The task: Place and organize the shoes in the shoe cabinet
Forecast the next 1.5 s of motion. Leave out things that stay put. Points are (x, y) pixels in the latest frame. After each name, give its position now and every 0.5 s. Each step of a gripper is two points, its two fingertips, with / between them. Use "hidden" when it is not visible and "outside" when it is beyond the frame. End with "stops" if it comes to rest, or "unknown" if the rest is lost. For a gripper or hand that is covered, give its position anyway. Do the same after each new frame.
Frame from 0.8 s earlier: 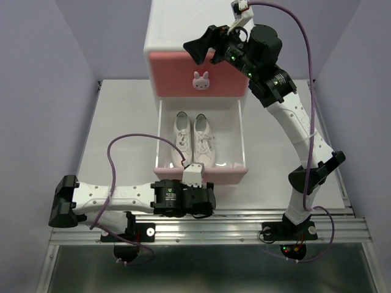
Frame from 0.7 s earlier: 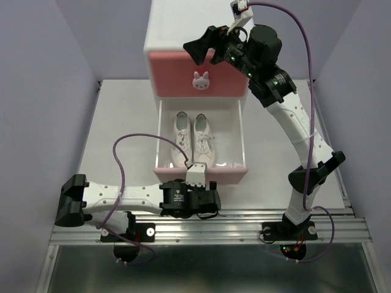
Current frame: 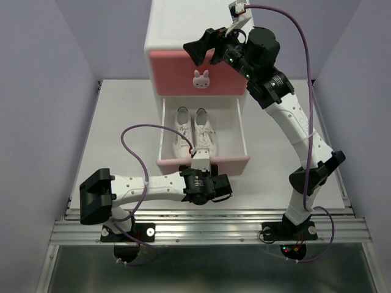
light pink drawer: (203, 133) (200, 115) (202, 107) (201, 106)
white sneaker: (183, 133) (182, 103) hidden hidden
white sneaker: (205, 134) (202, 103) hidden hidden
robot's left gripper: (188, 181)/(209, 181) (177, 138)/(197, 132) (176, 116)/(195, 109) (156, 121)/(177, 111)
robot's right gripper: (186, 46)/(207, 39) (187, 46)/(208, 39) (188, 45)/(210, 38) (218, 15)/(242, 21)

